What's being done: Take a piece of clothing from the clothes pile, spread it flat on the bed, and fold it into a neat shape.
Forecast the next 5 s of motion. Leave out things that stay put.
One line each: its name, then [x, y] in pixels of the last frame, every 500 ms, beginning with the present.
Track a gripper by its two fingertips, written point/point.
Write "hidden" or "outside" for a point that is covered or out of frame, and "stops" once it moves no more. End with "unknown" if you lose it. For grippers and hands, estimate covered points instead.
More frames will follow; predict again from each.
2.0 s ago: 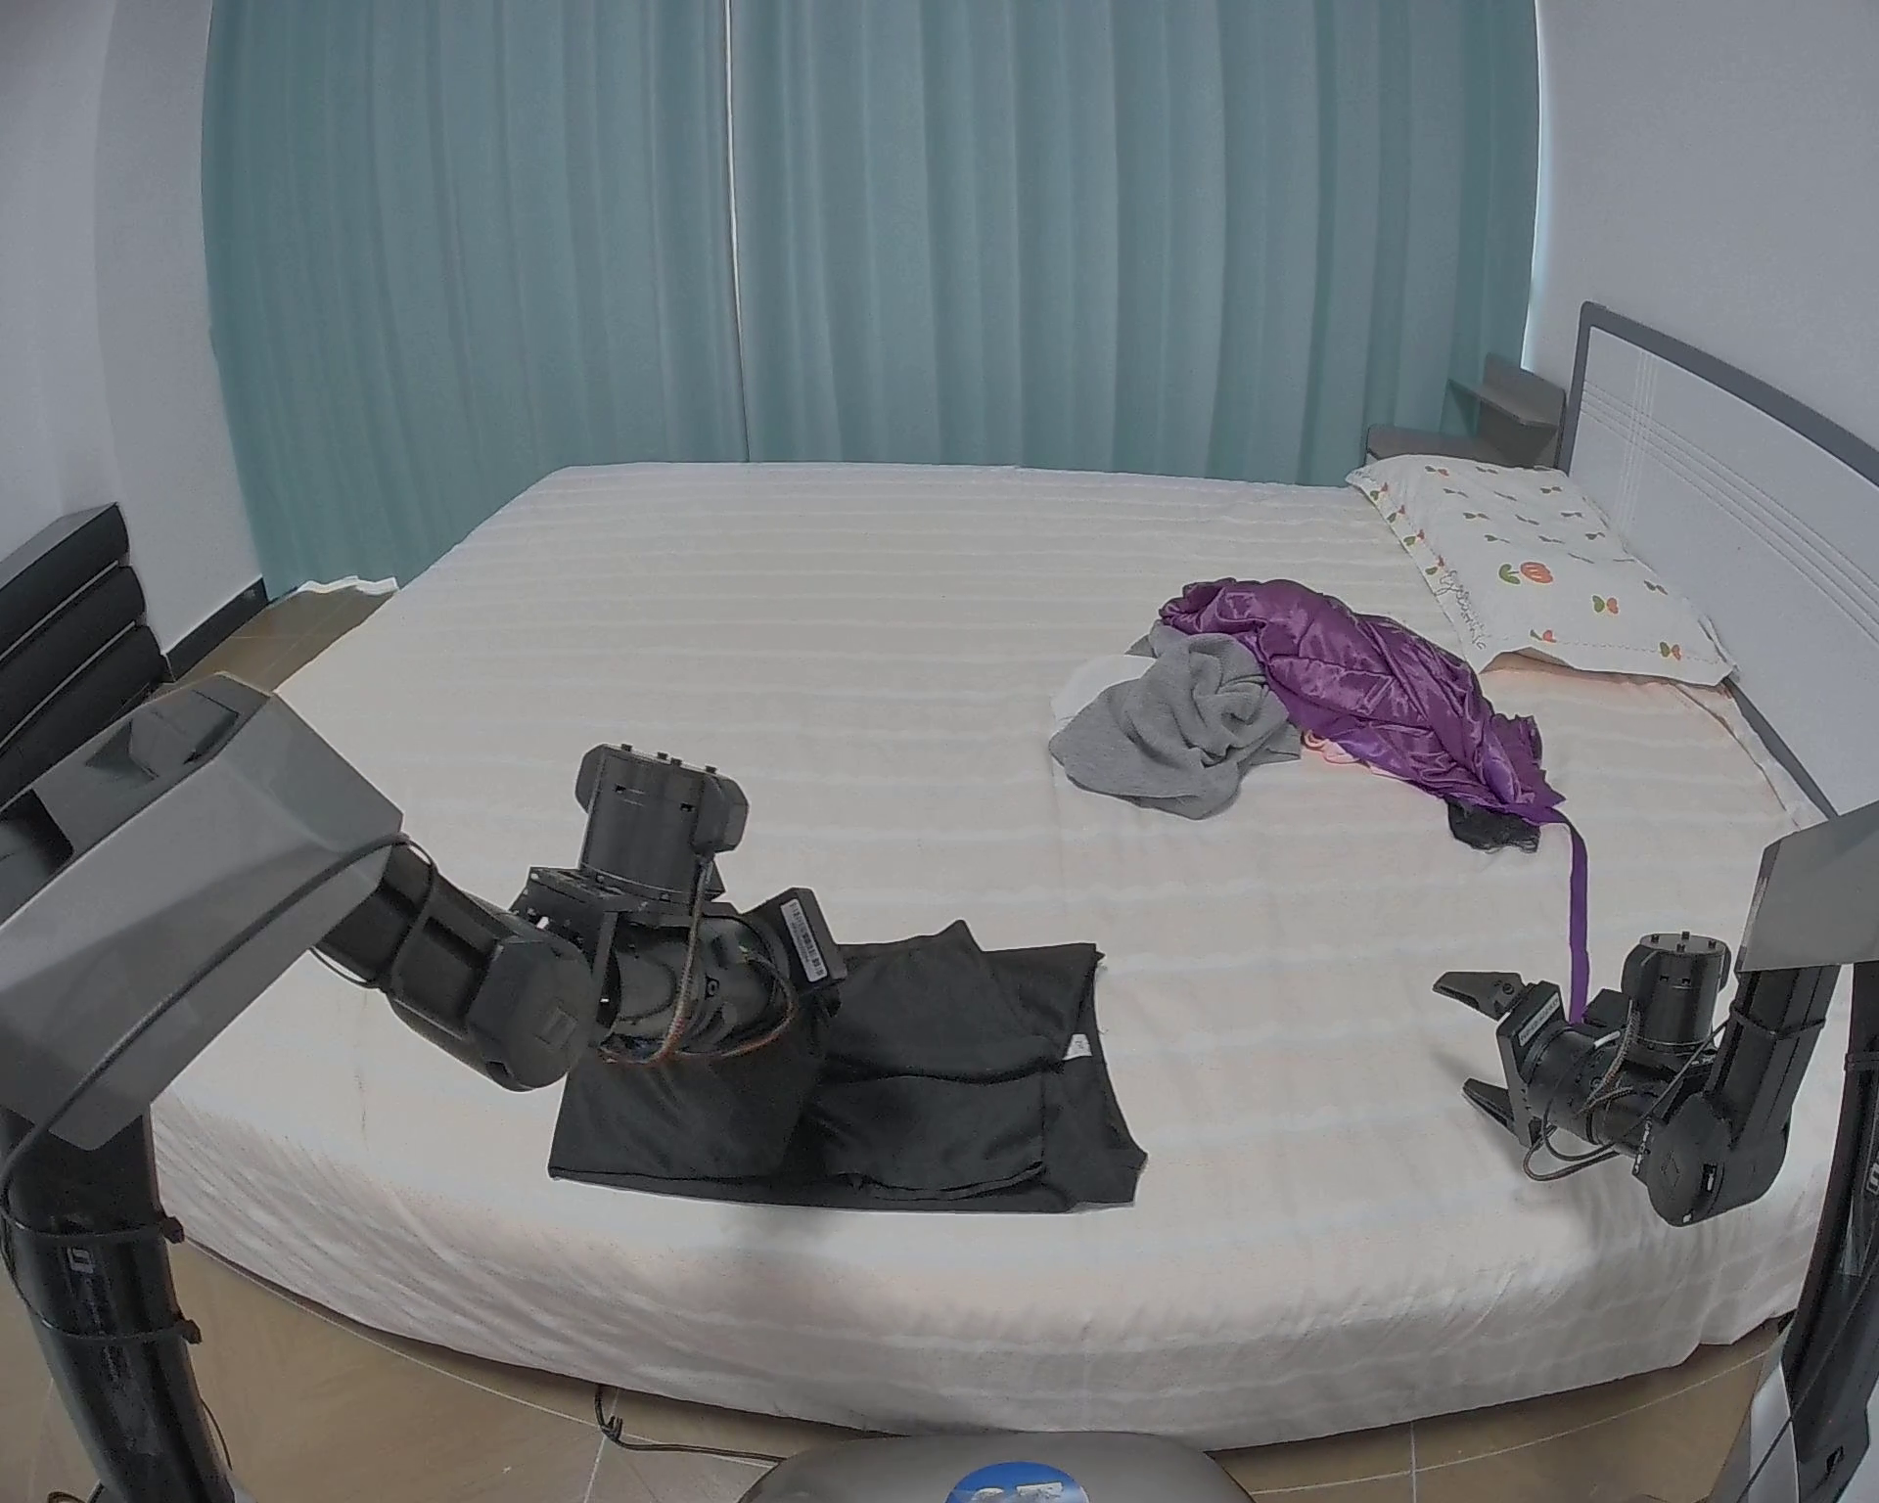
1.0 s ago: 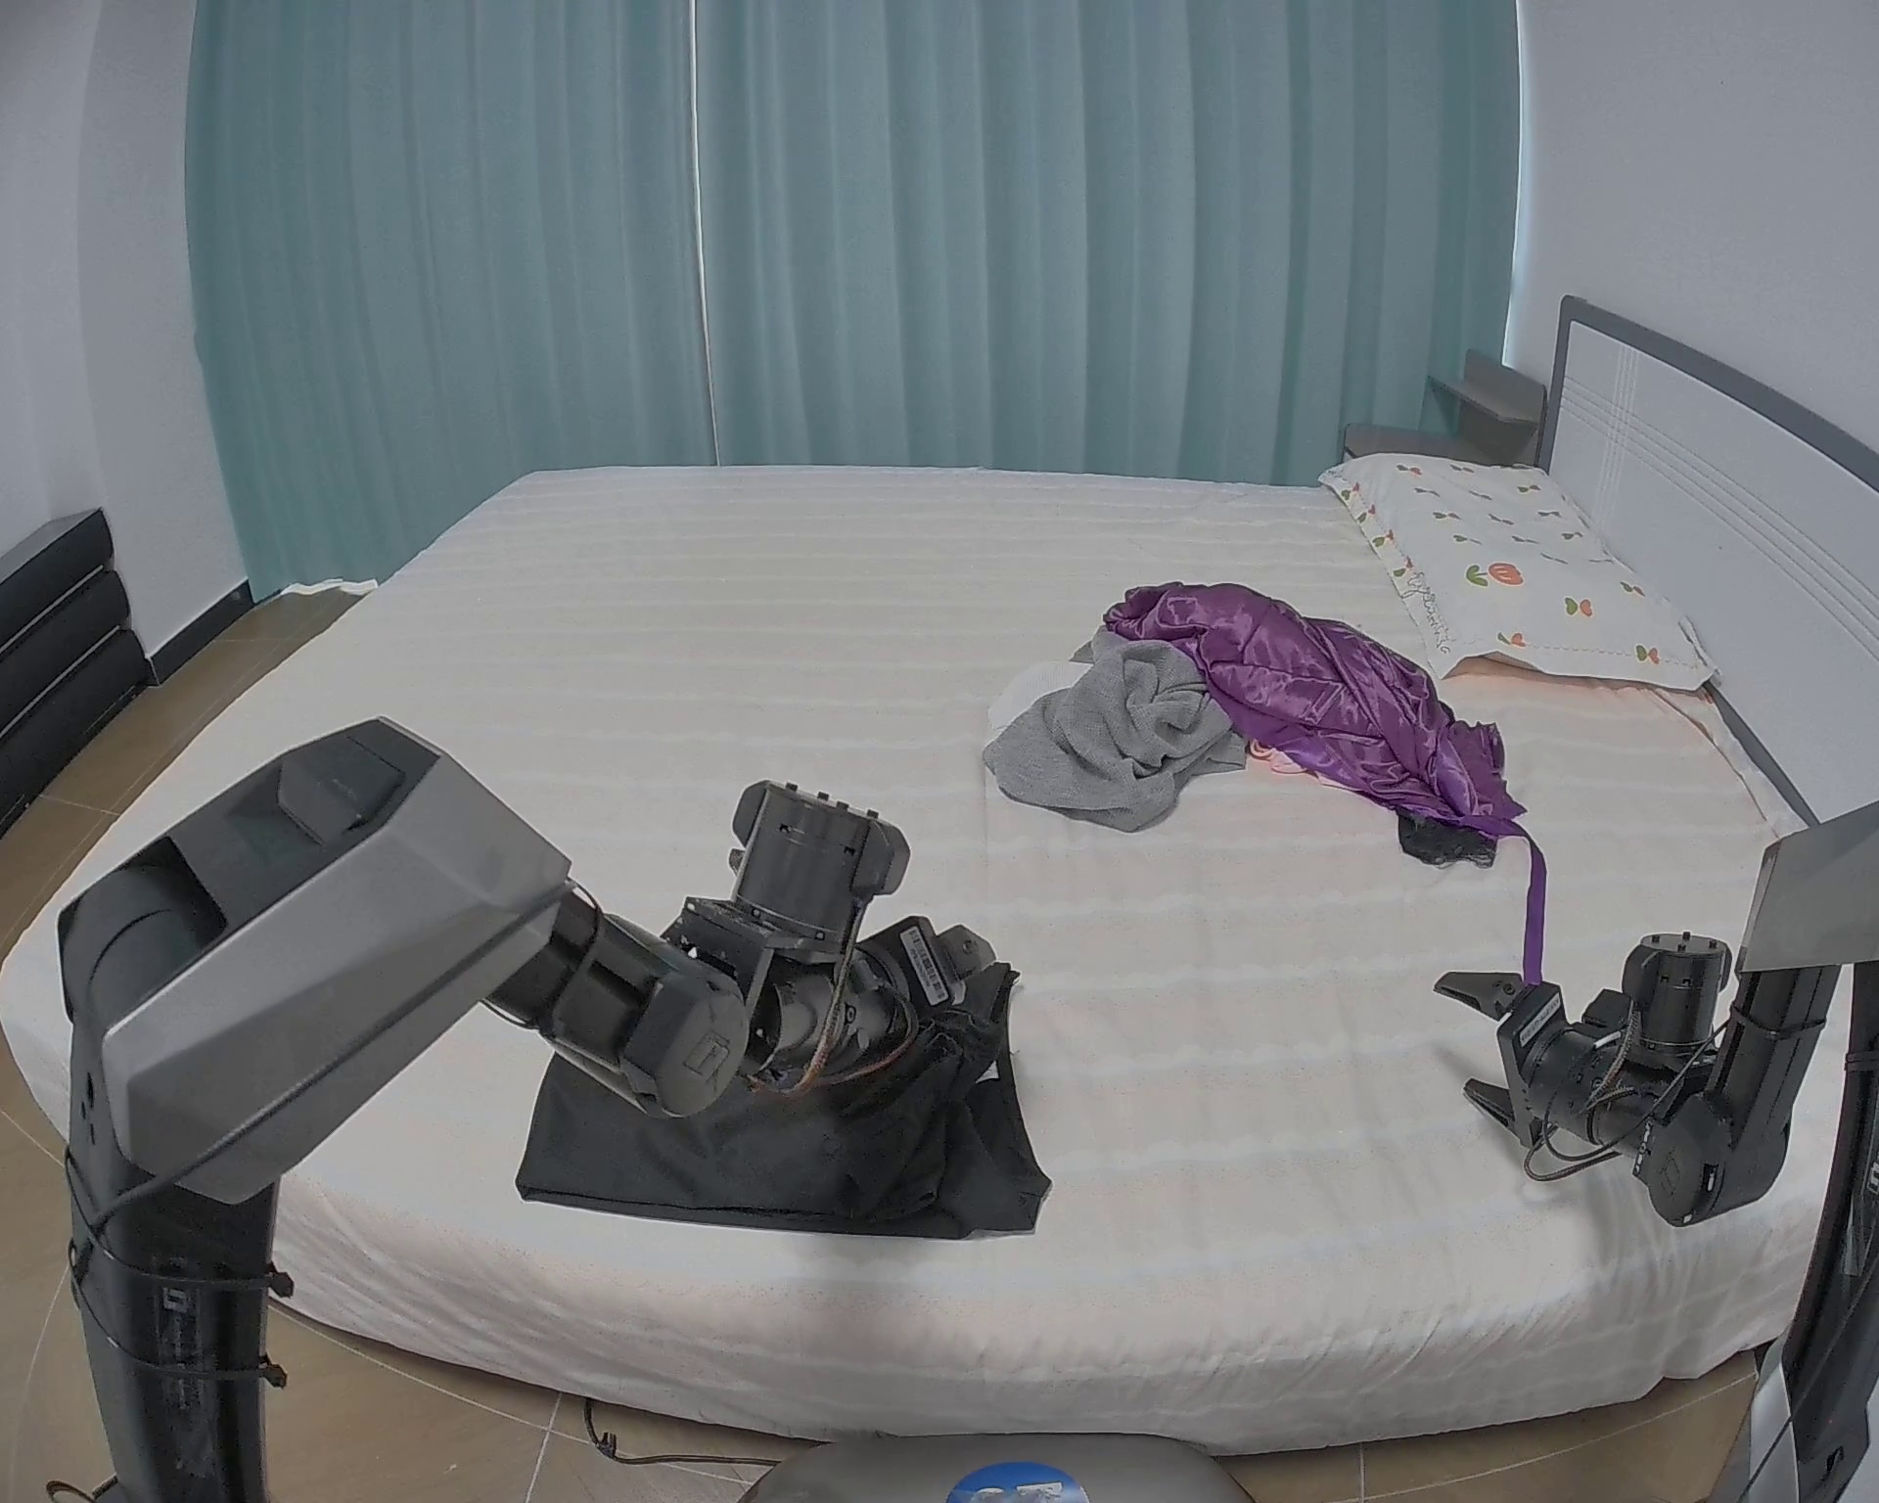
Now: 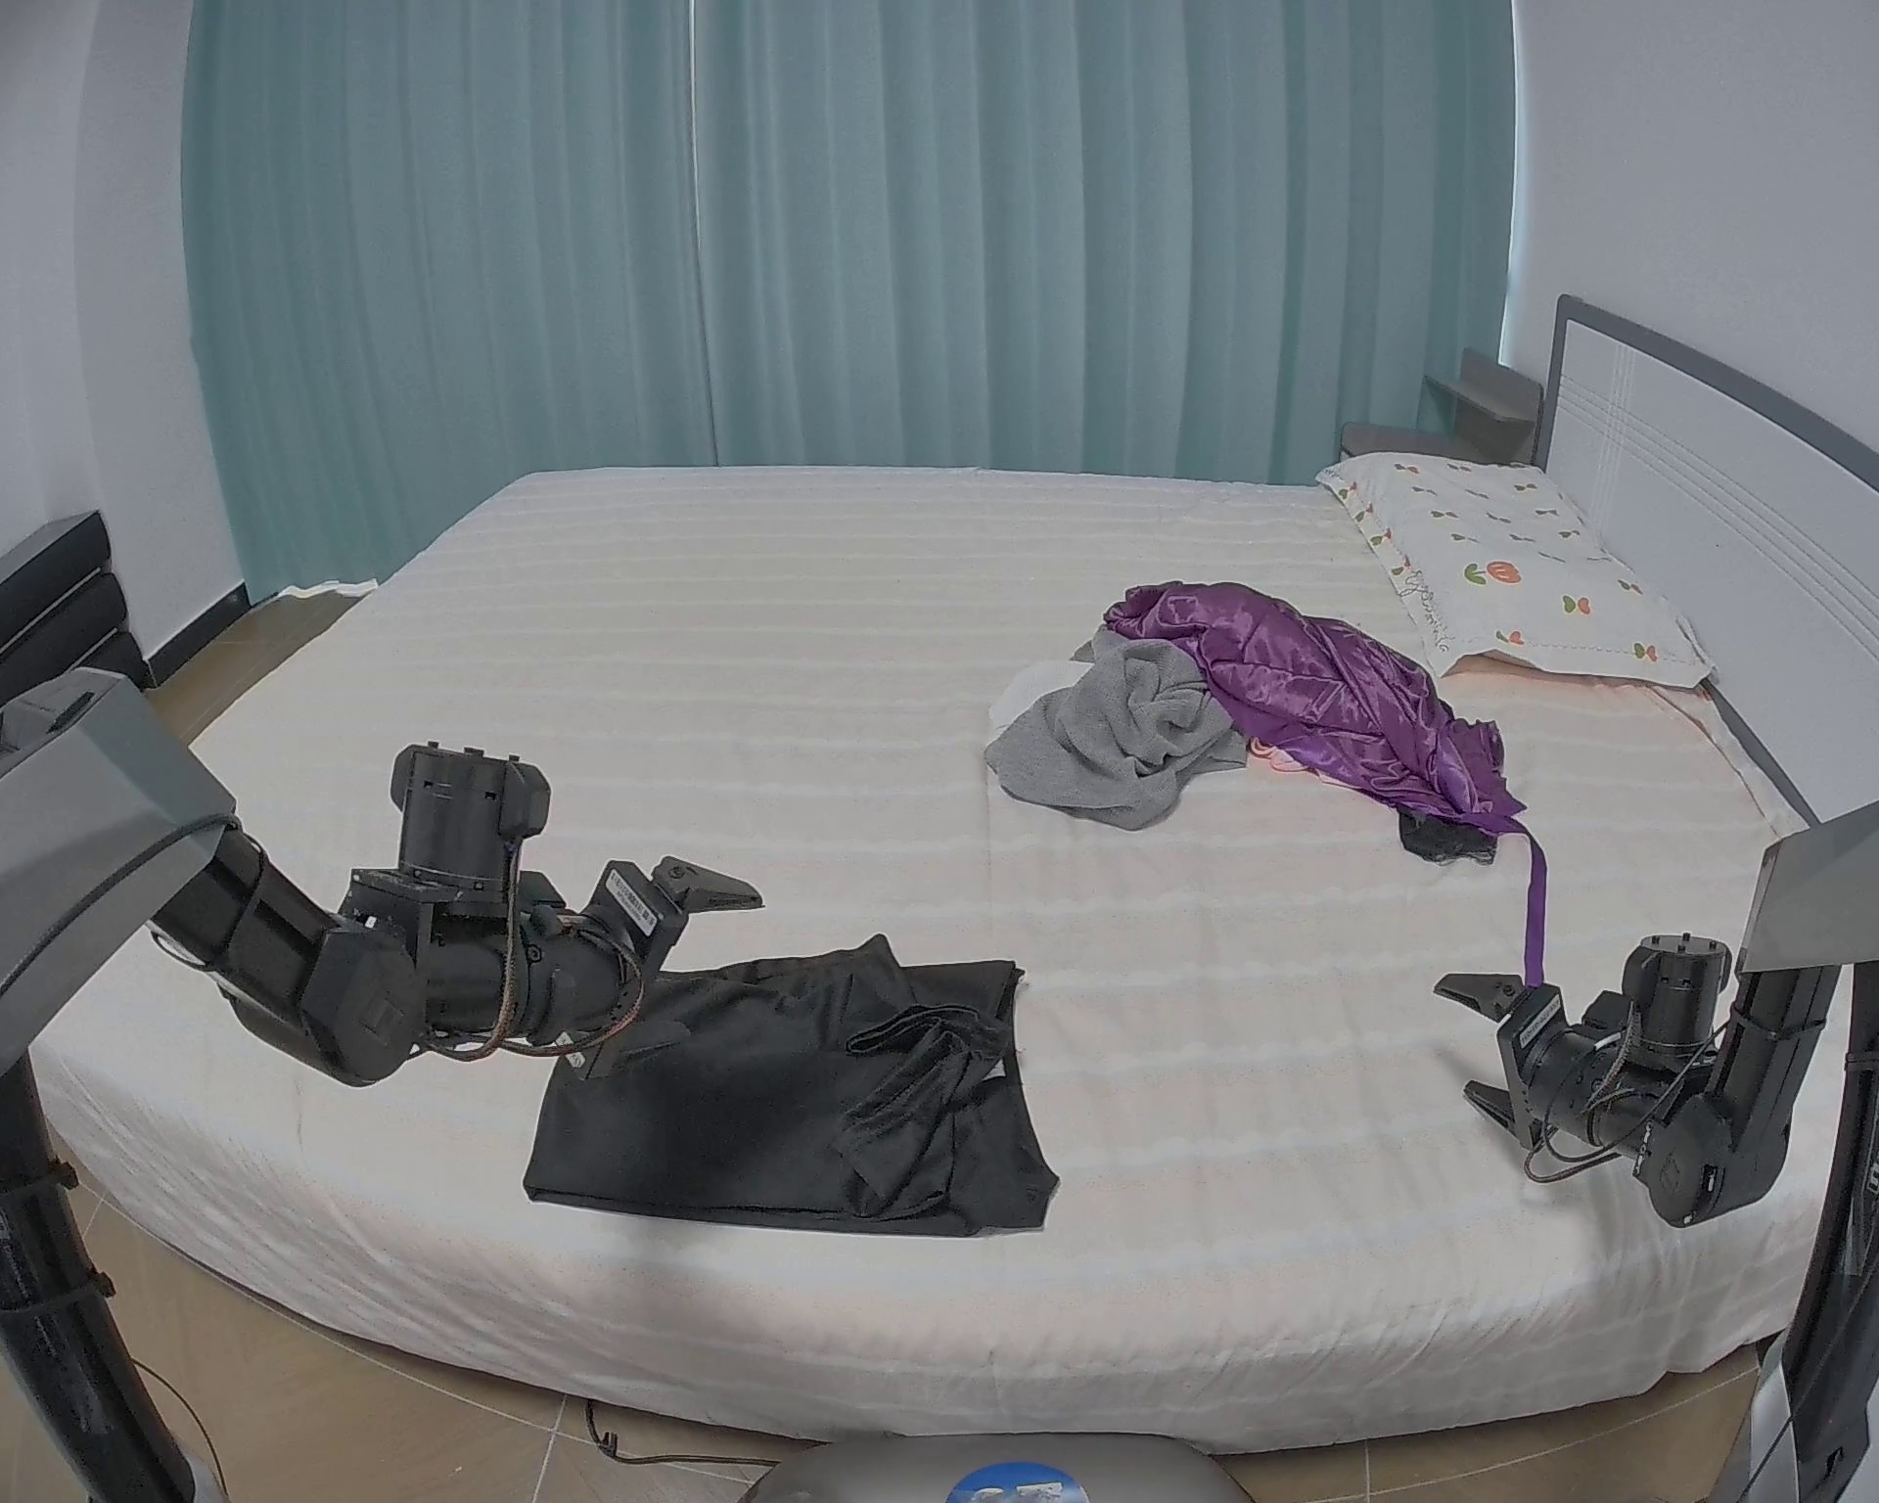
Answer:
black trousers: [793, 1095] [913, 1095] [1057, 1095] [1130, 1102] [1175, 1107] stops
robot's left gripper: [677, 1023]/[746, 896] [643, 1052]/[701, 925] [645, 1065]/[703, 941] [645, 1077]/[704, 955] stops
robot's right gripper: [1441, 989]/[1469, 1087] [1440, 989]/[1469, 1088] [1408, 970]/[1443, 1070] [1252, 1039]/[1334, 1113] [1131, 1050]/[1233, 1115] [1231, 1043]/[1327, 1107] [1355, 1052]/[1447, 1115] [1366, 1085]/[1443, 1128] [1425, 1131]/[1431, 1133] [1383, 1087]/[1480, 1135] [1356, 979]/[1446, 1047]

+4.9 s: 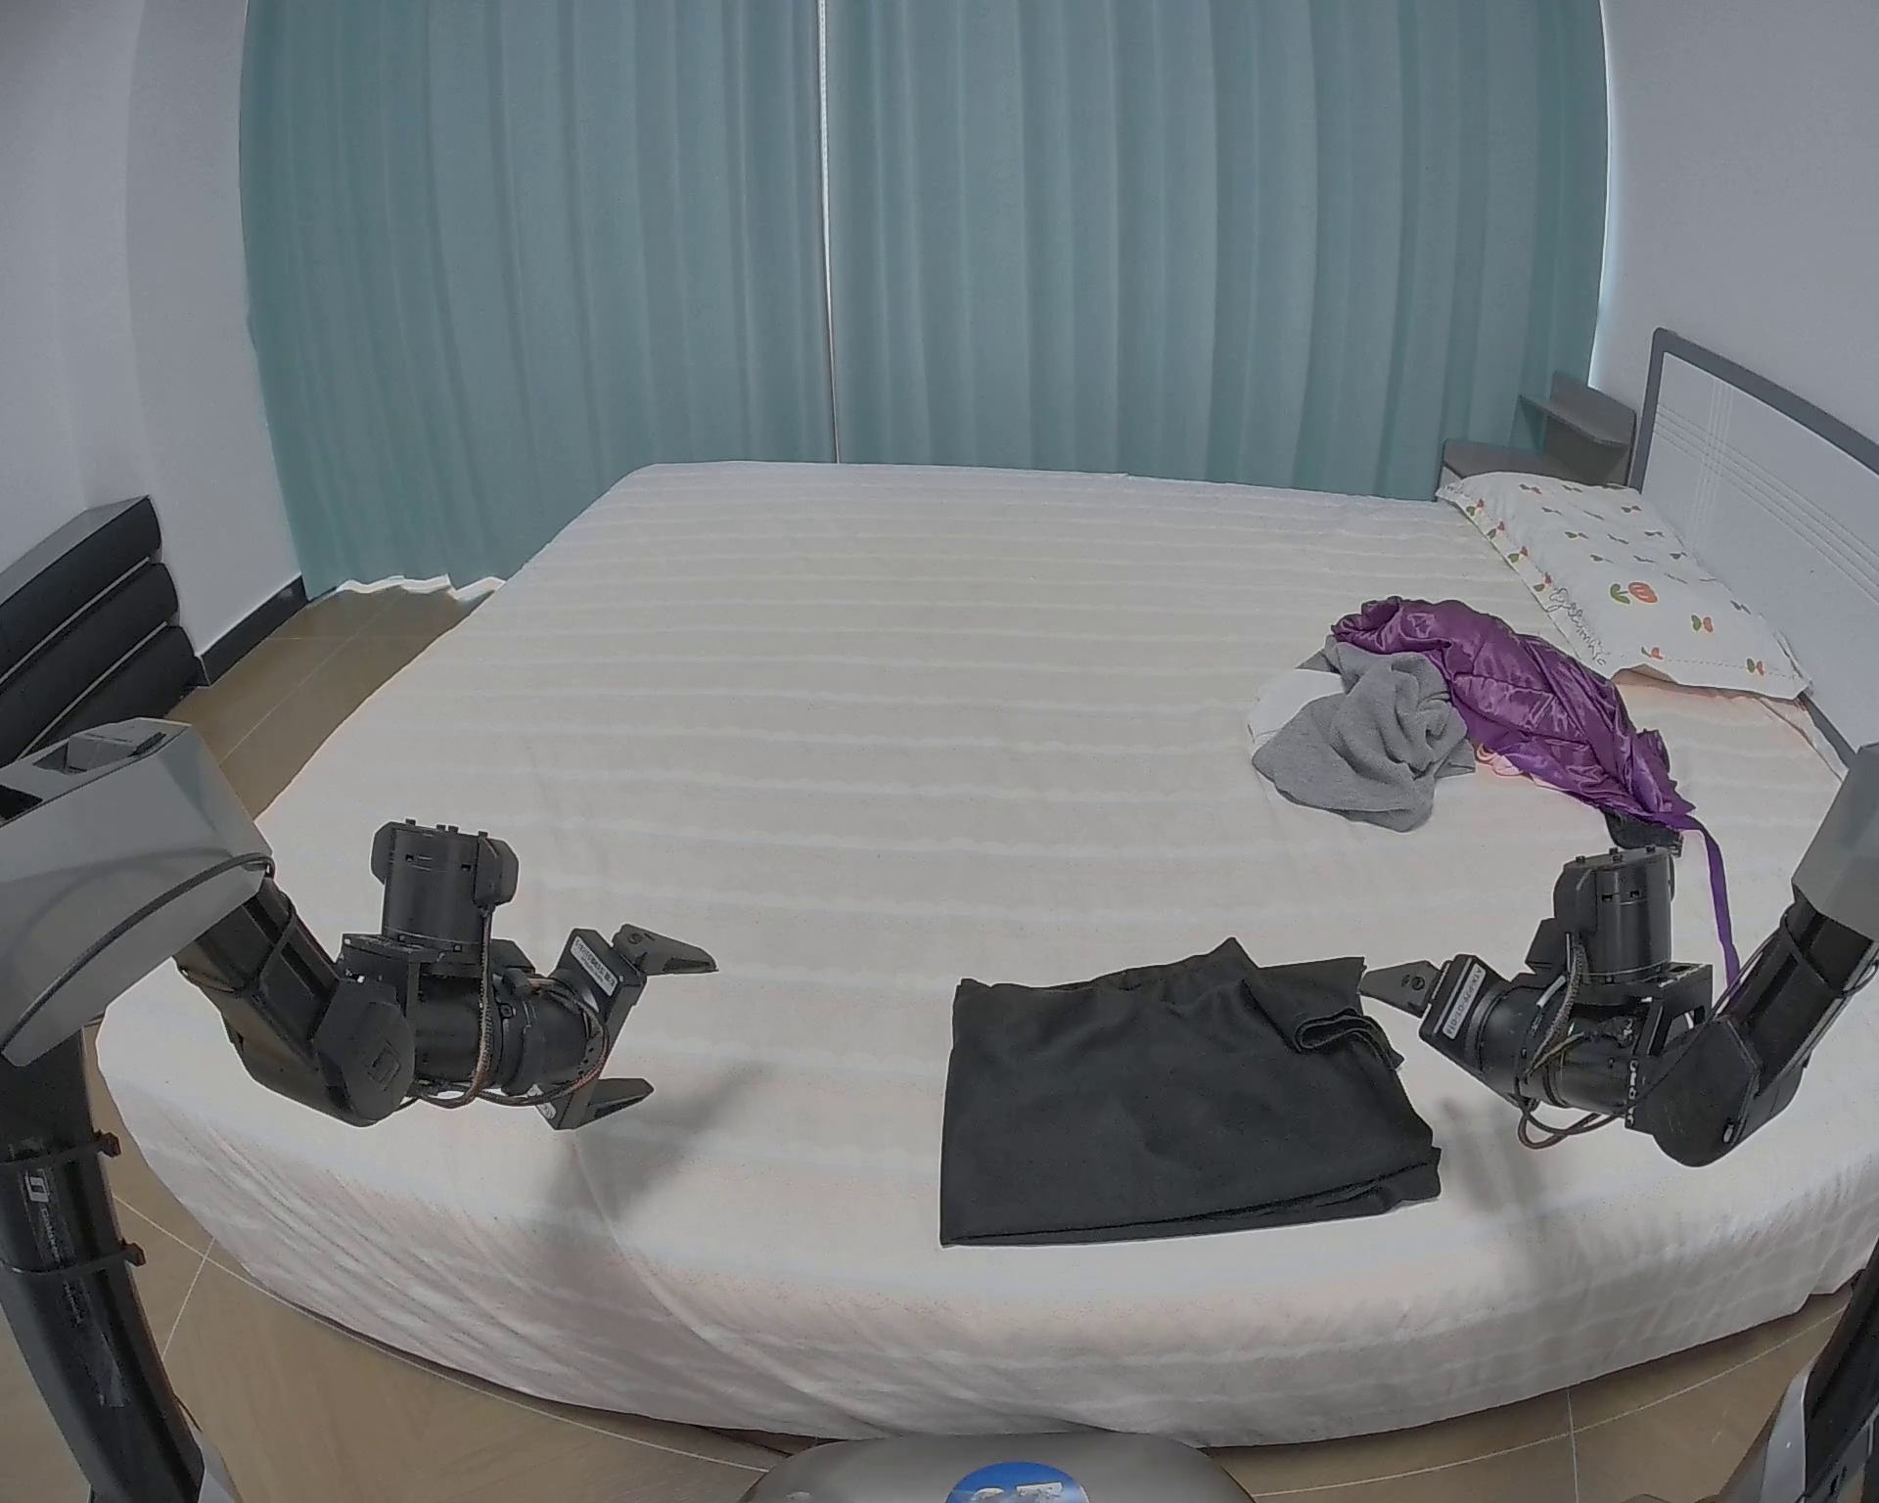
robot's left gripper: [648, 1081]/[708, 962] [650, 1081]/[710, 962] [650, 1082]/[710, 963] [650, 1082]/[710, 963] [648, 1085]/[713, 971] [648, 1086]/[713, 972] [649, 1081]/[714, 967] [725, 1015]/[813, 919] [783, 1012]/[874, 922] [805, 1002]/[895, 914] [870, 999]/[969, 919]
robot's right gripper: [1369, 988]/[1459, 1053] [1309, 970]/[1398, 1042] [1228, 985]/[1325, 1057] [1193, 960]/[1288, 1029] [1298, 905]/[1383, 962] [1278, 915]/[1363, 965] [1351, 937]/[1356, 940] [1362, 923]/[1381, 938] [1275, 908]/[1358, 959] [1322, 947]/[1326, 949] [1365, 936]/[1369, 939]

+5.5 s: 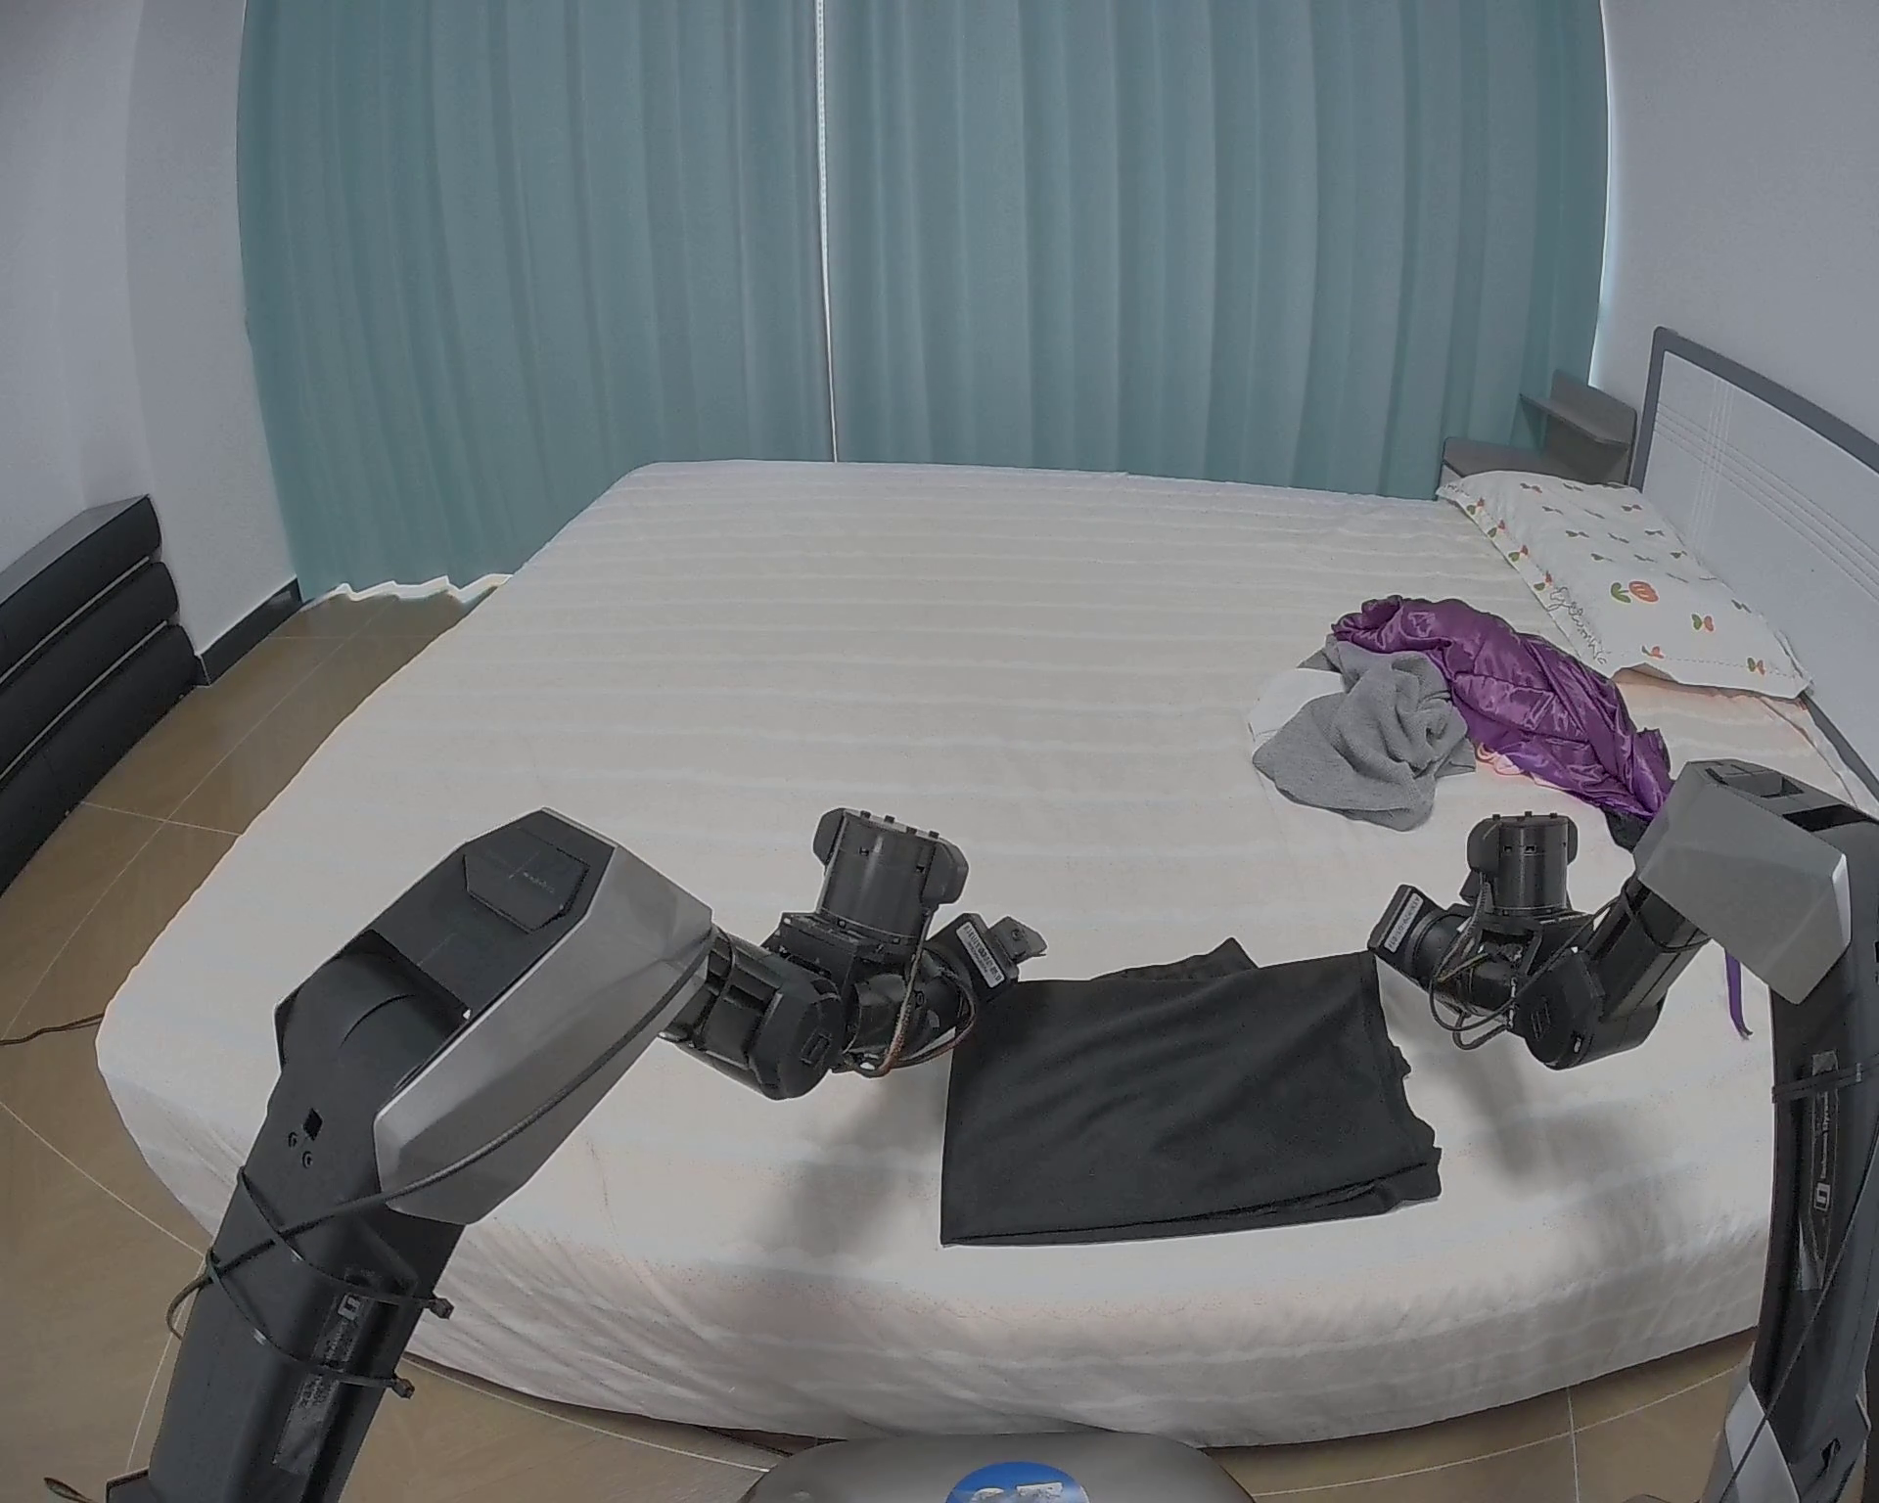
robot's left gripper: [925, 1015]/[1029, 941] [958, 970]/[965, 966] [923, 972]/[929, 967] [927, 968]/[933, 964] [931, 968]/[937, 963] [935, 968]/[941, 963] [880, 1002]/[978, 929] [779, 1073]/[870, 972] [710, 1057]/[781, 938] stops
robot's right gripper: [1380, 936]/[1384, 939] [1365, 935]/[1369, 938] [1329, 946]/[1333, 949] [1279, 919]/[1361, 970] [1317, 953]/[1329, 960] [1353, 950]/[1358, 953] [1319, 923]/[1395, 980] [1339, 1040]/[1407, 1093] [1350, 1075]/[1416, 1125] [1381, 1129]/[1391, 1136] [1403, 1145]/[1407, 1147]

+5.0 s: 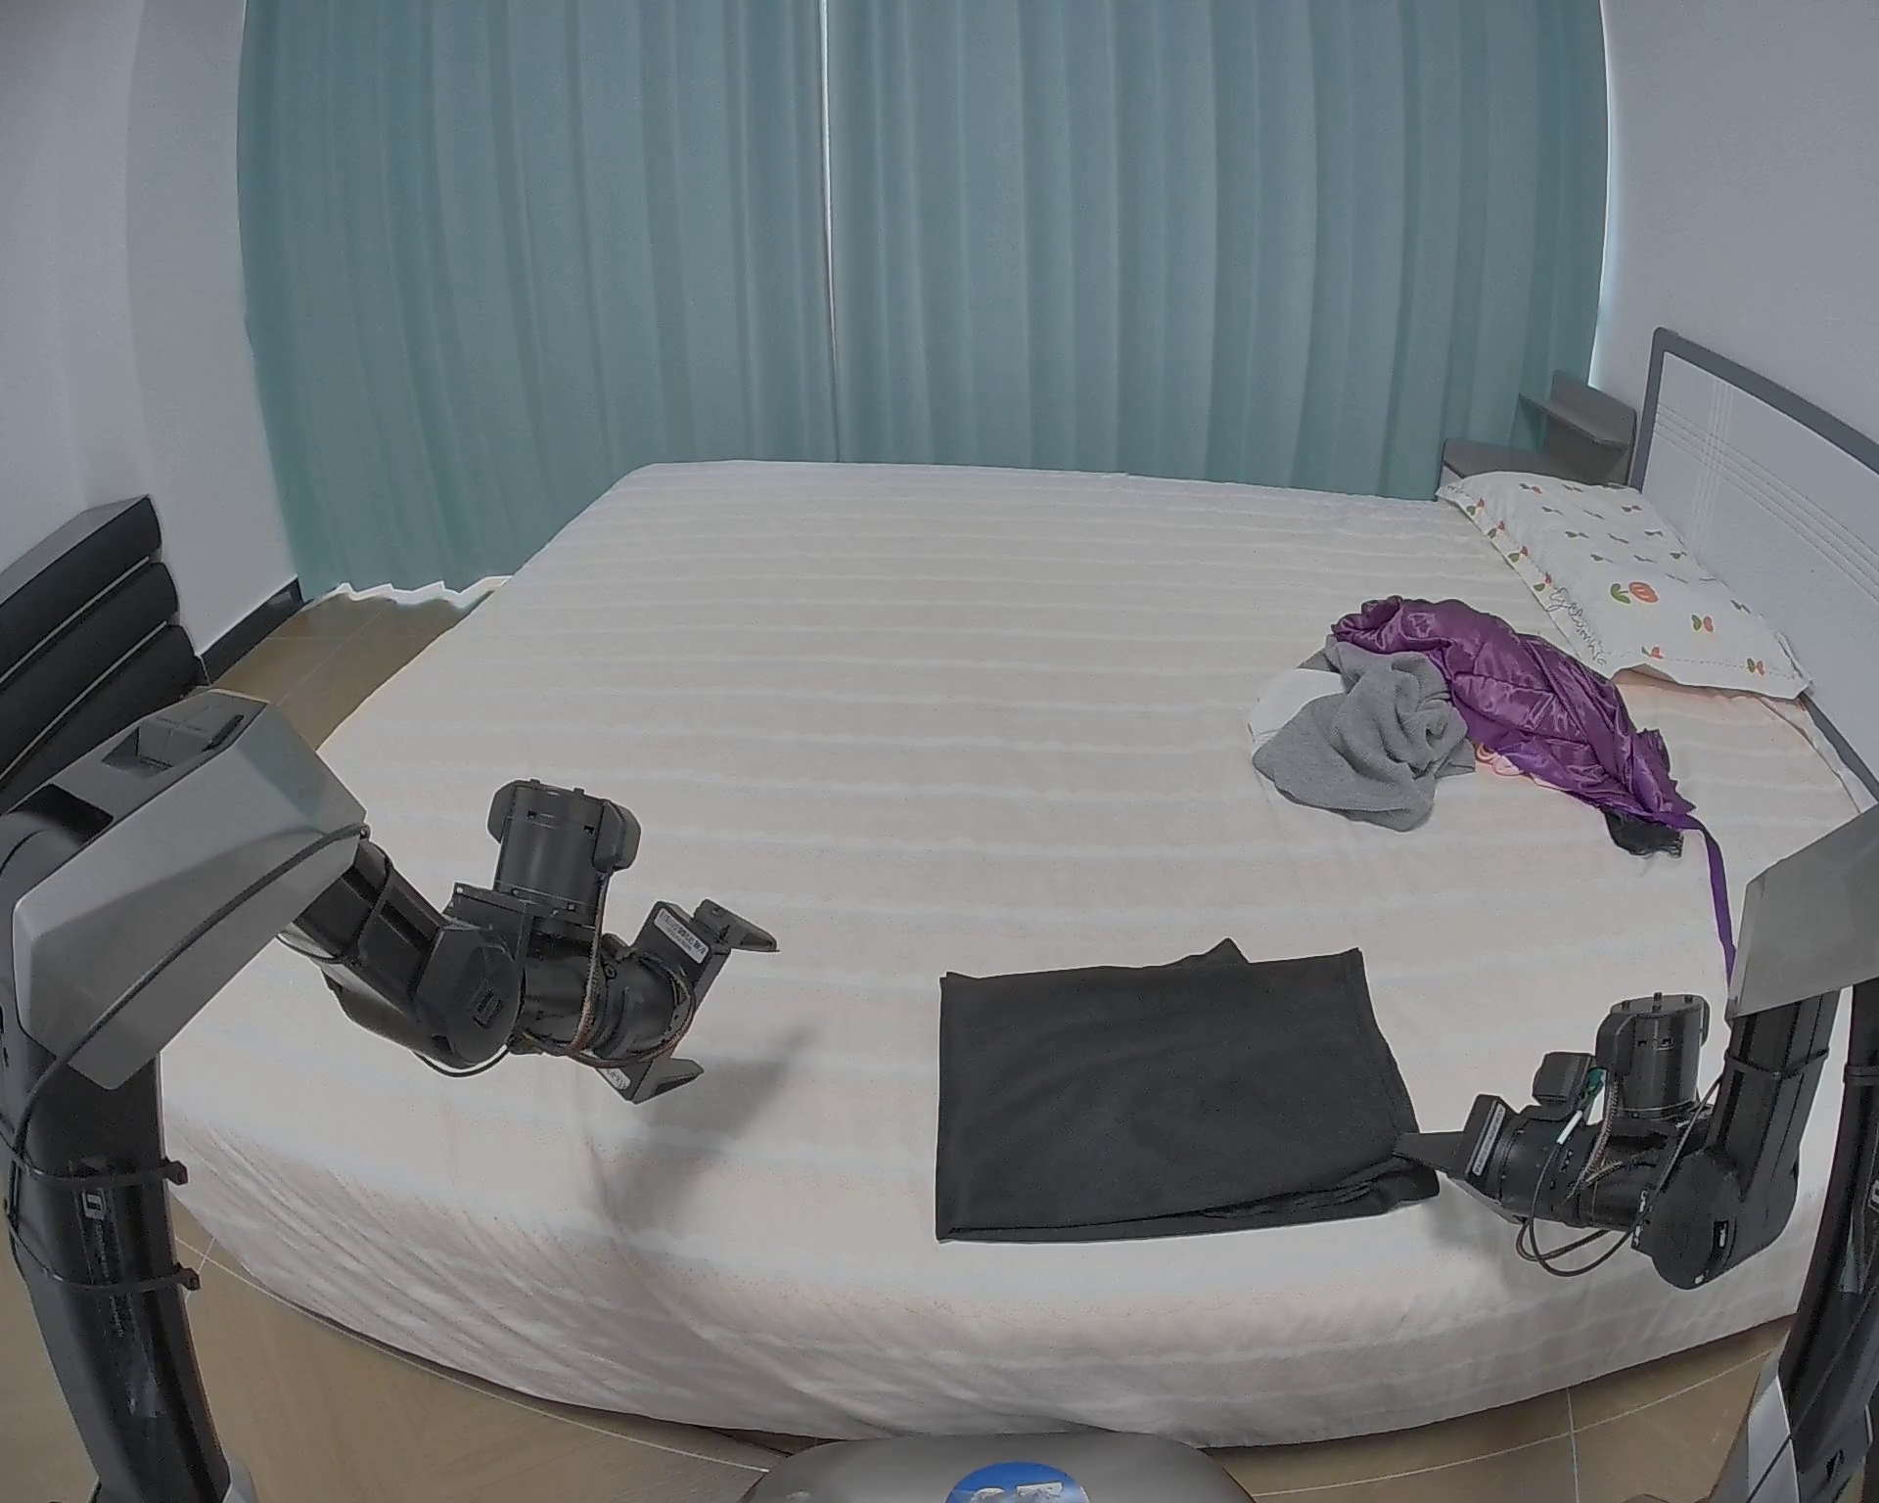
black trousers: [1174, 1098] [1174, 1098] [1174, 1098] [1174, 1098] [1095, 1107] [1045, 1123] stops
robot's left gripper: [699, 1062]/[769, 944] [699, 1062]/[769, 943] [698, 1067]/[768, 948] [706, 1071]/[775, 949] [710, 1073]/[782, 952] [710, 1076]/[803, 978] [754, 1109]/[865, 1042] [776, 1108]/[886, 1045] [827, 1087]/[837, 1082] stops
robot's right gripper: [1403, 1145]/[1407, 1147] [1411, 1153]/[1415, 1155] [1399, 1108]/[1464, 1159] [1458, 1020]/[1506, 1095] [1459, 1018]/[1507, 1092] [1456, 1023]/[1504, 1097] [1450, 1029]/[1499, 1103] stops

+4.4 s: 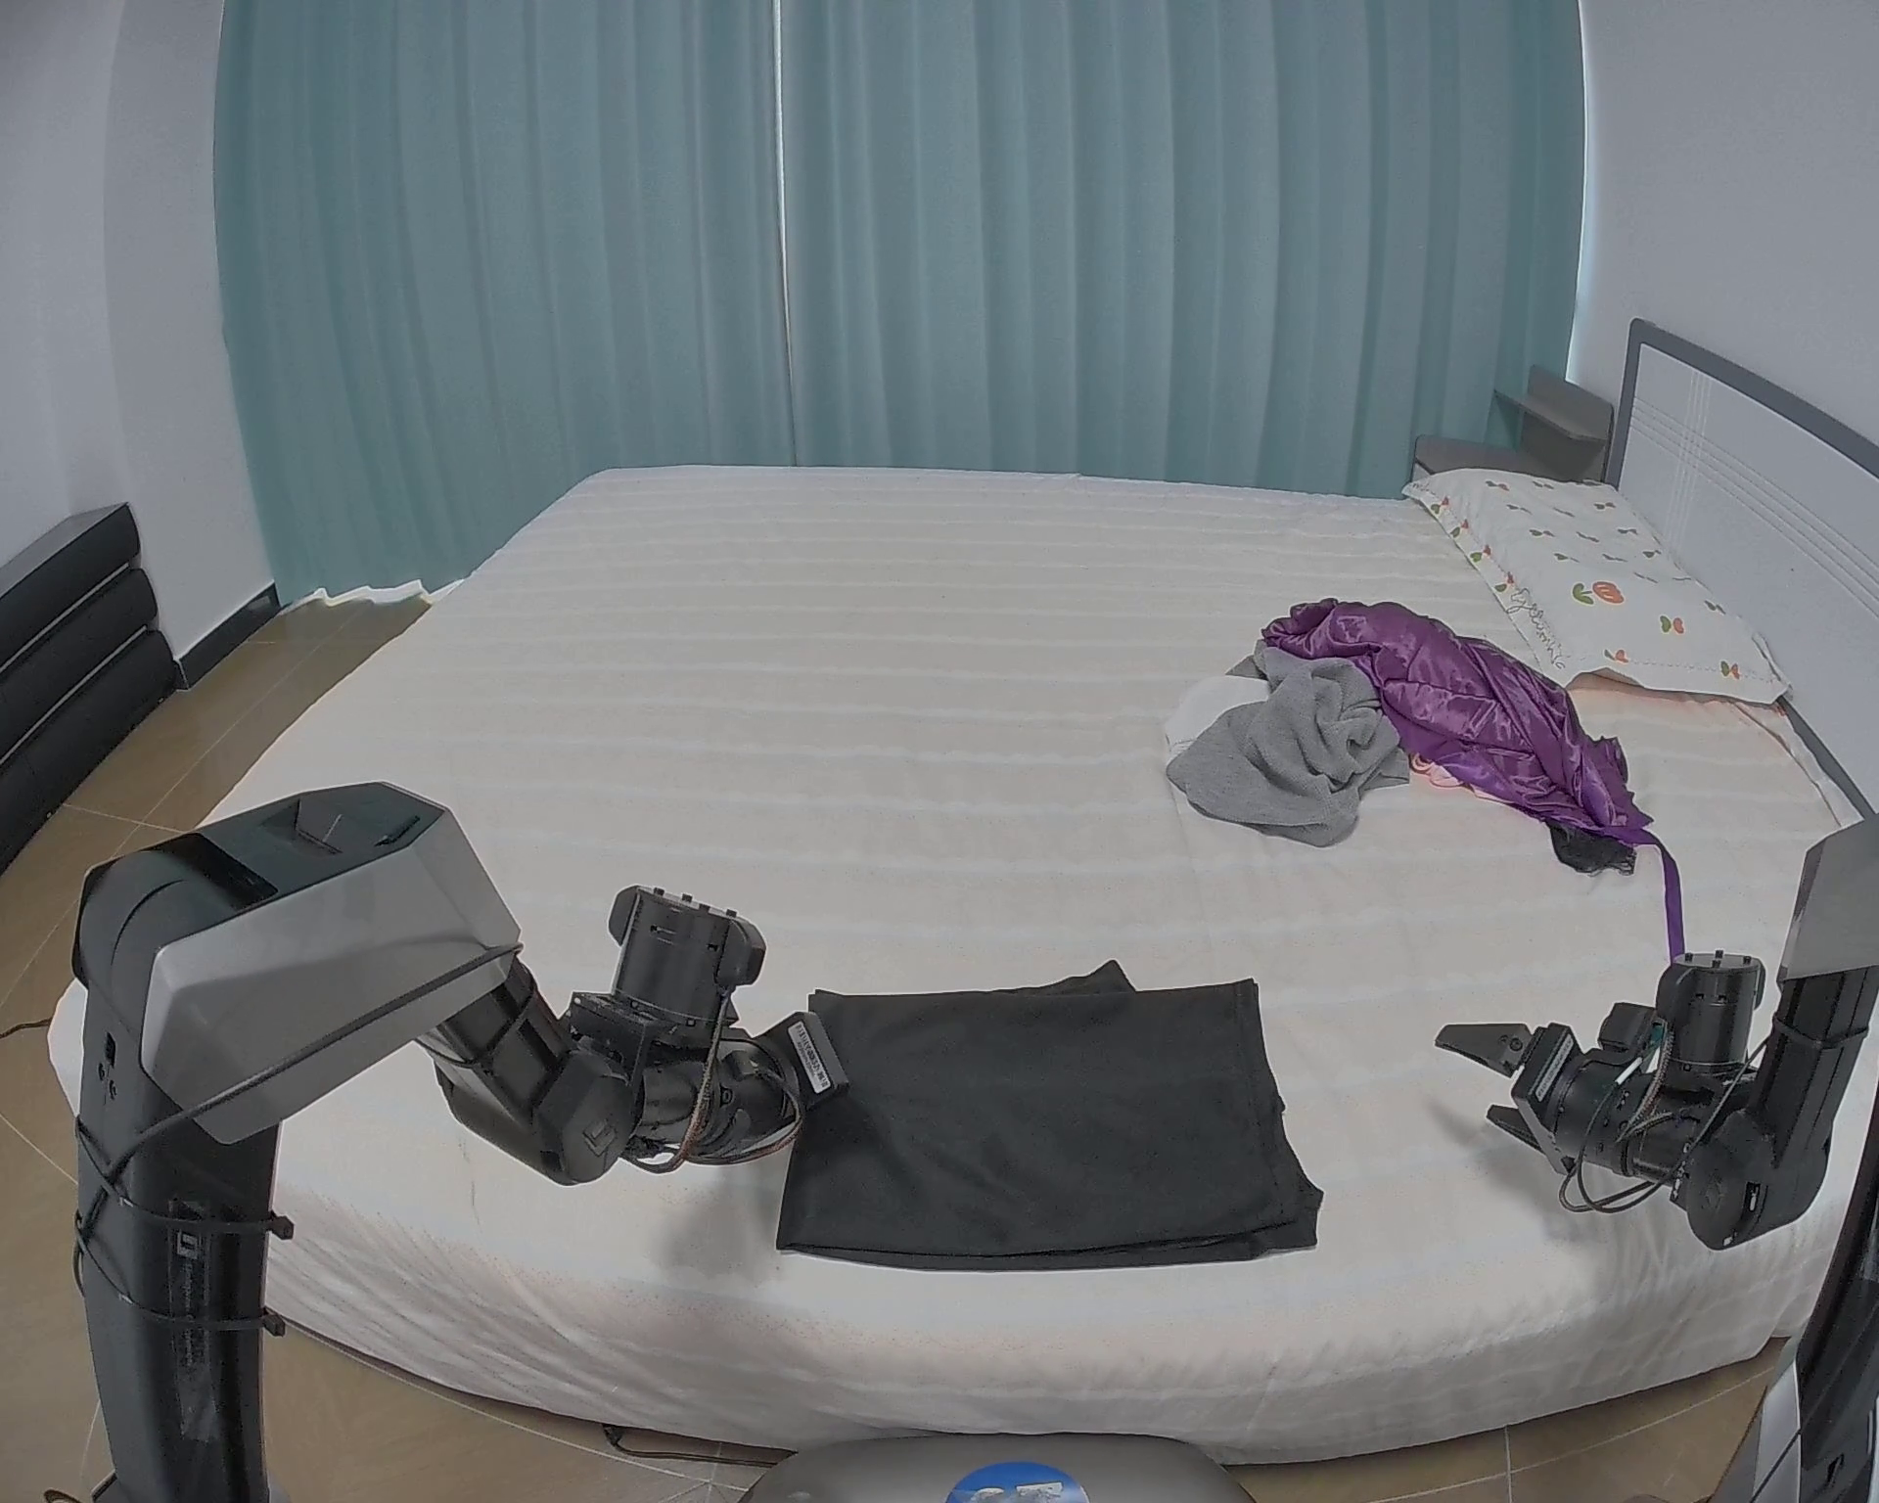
robot's left gripper: [829, 1085]/[836, 1081] [828, 1082]/[835, 1078] [822, 1077]/[829, 1072] [802, 1068]/[809, 1062] [782, 1055]/[789, 1050] [783, 1042]/[790, 1036] [772, 1054]/[799, 1030] [729, 1076]/[818, 986] [640, 958]/[722, 848] [514, 835]/[602, 716] [241, 799]/[341, 700]
robot's right gripper: [1442, 1039]/[1492, 1112] [1443, 1039]/[1492, 1113] [1440, 1045]/[1490, 1118] [1439, 1047]/[1489, 1121] [1438, 1048]/[1488, 1122] [1437, 1050]/[1487, 1123] [1437, 1052]/[1487, 1125] [1437, 1050]/[1487, 1123] [1461, 996]/[1507, 1072] [1594, 814]/[1632, 899] [1753, 879]/[1791, 931]

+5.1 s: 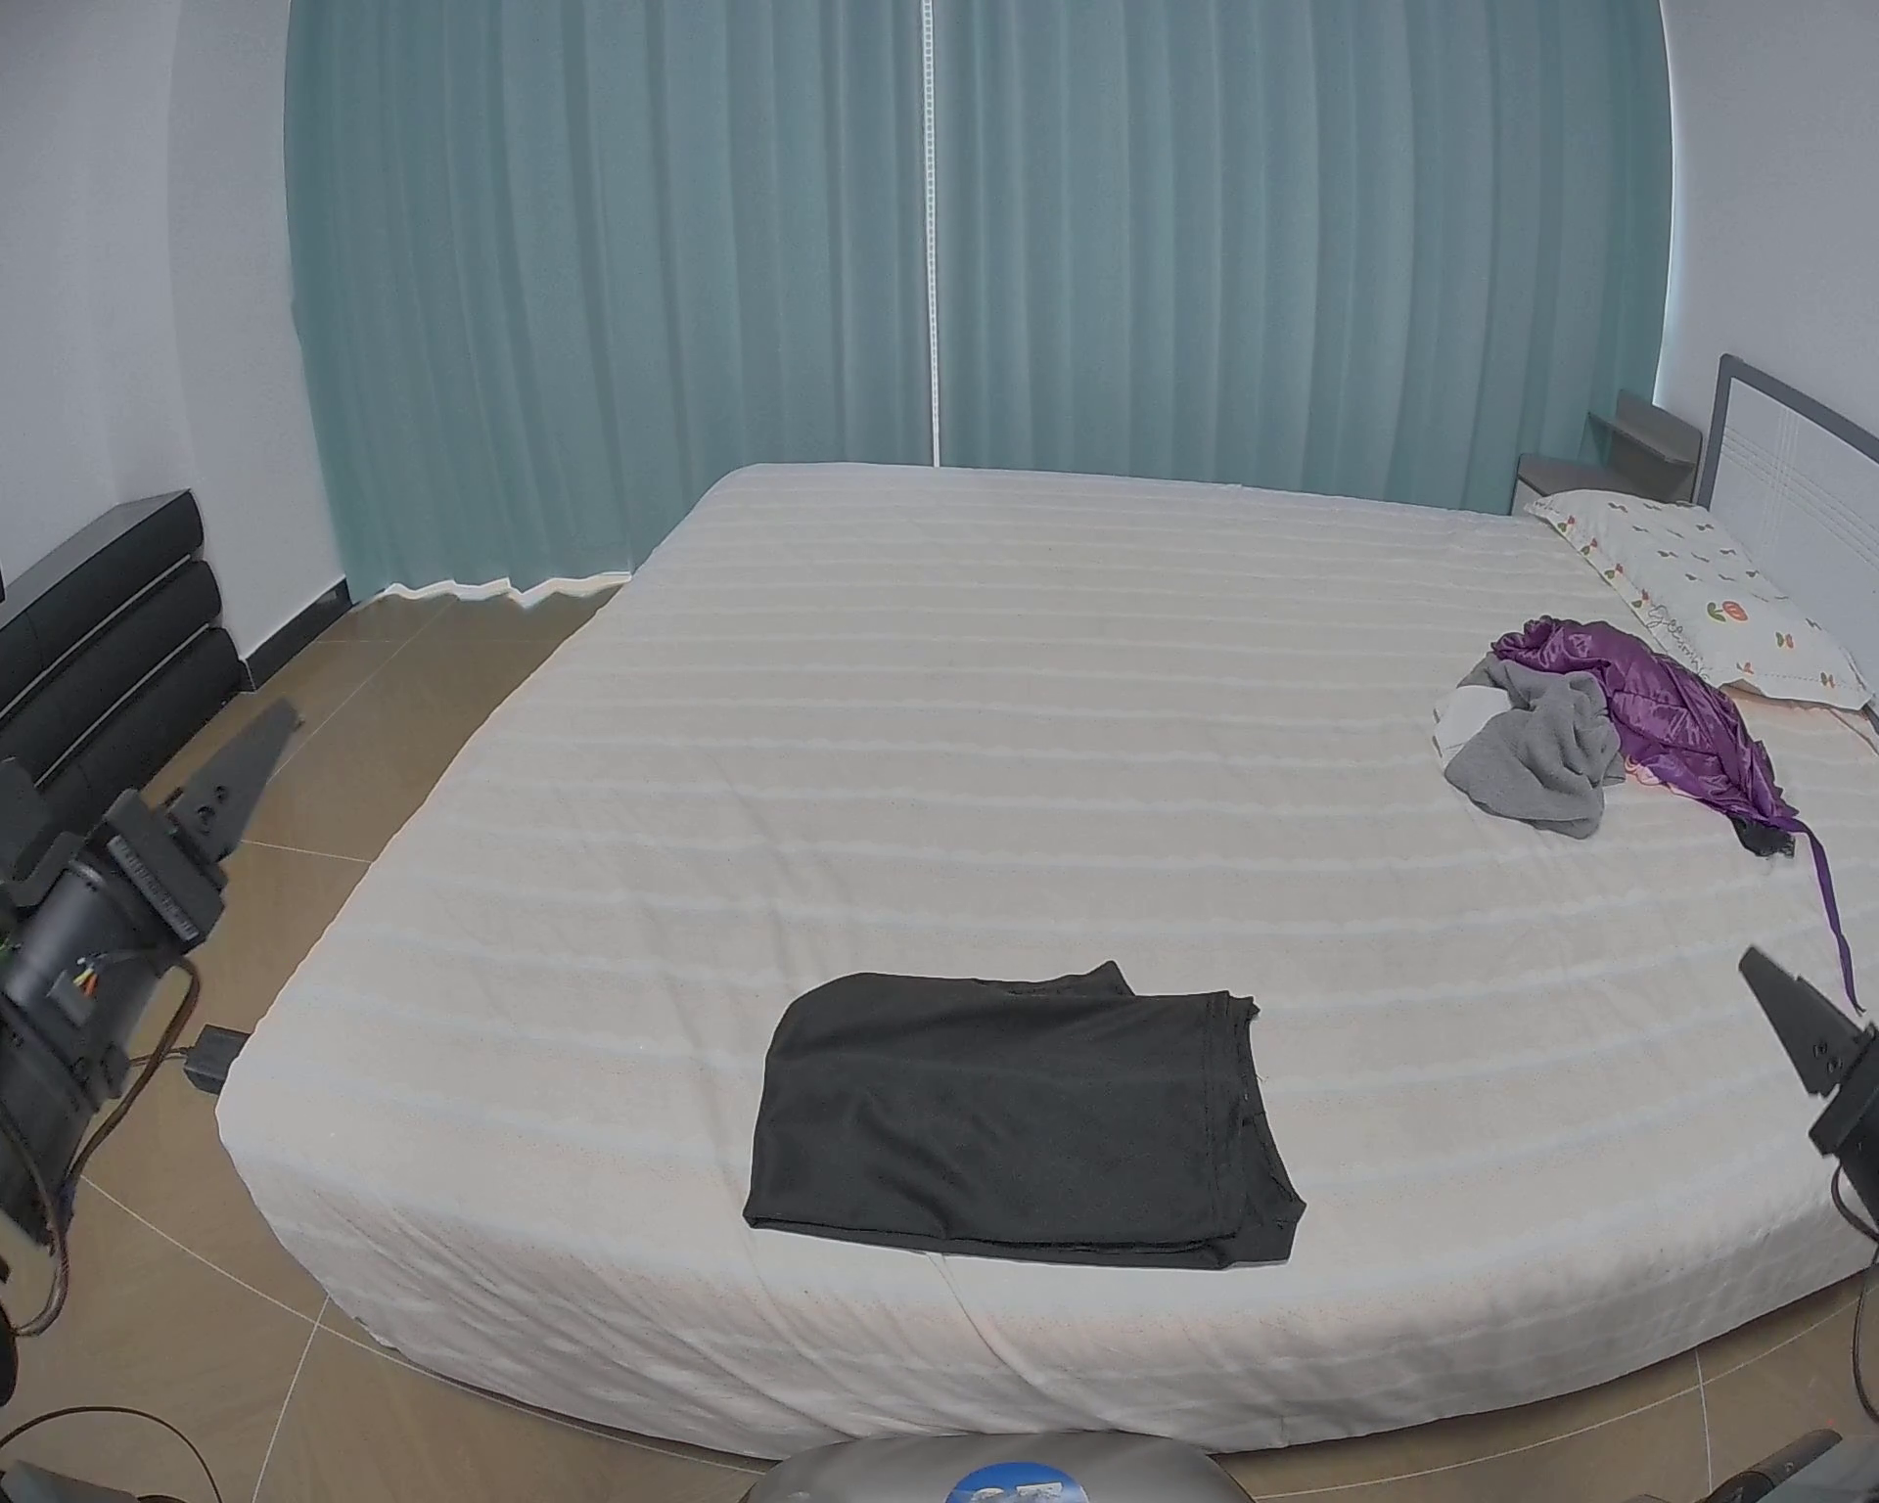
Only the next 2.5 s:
robot's left gripper: [176, 795]/[275, 704] outside outside [53, 1218]/[190, 1295] [111, 1244]/[245, 1351] [183, 1290]/[330, 1452]
robot's right gripper: [1752, 951]/[1797, 984] [1779, 1210]/[1847, 1141] [1817, 1219]/outside [1770, 1257]/[1870, 1192] stops

